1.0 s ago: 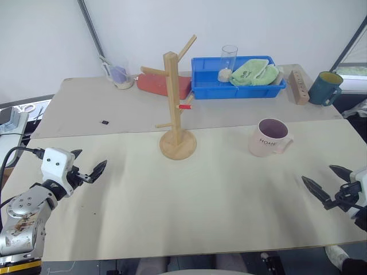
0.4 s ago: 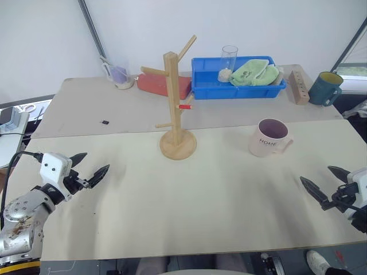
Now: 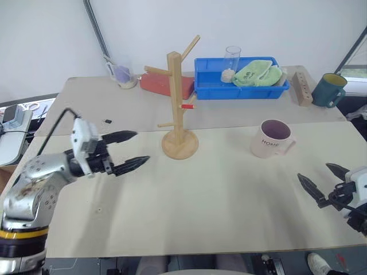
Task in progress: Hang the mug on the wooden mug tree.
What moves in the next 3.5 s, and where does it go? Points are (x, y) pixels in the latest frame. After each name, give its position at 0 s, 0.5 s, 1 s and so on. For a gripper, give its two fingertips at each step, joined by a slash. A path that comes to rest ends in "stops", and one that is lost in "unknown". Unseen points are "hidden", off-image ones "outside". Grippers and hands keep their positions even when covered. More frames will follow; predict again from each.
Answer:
pink HOME mug: (271, 138) (271, 138) (271, 138) (270, 138) (269, 138) (254, 135) (219, 128) (189, 121)
left gripper: (138, 133)/(150, 156) (179, 131)/(185, 160) (187, 136)/(192, 166) (188, 135)/(193, 165) (186, 133)/(192, 163) (176, 130)/(184, 158) (157, 125)/(168, 153) (145, 121)/(159, 148)
right gripper: (298, 173)/(326, 163) (286, 159)/(313, 159) (283, 151)/(309, 154) (281, 147)/(298, 150) (281, 146)/(287, 145) (266, 137)/(270, 133) (227, 118)/(230, 115) (194, 103)/(196, 100)

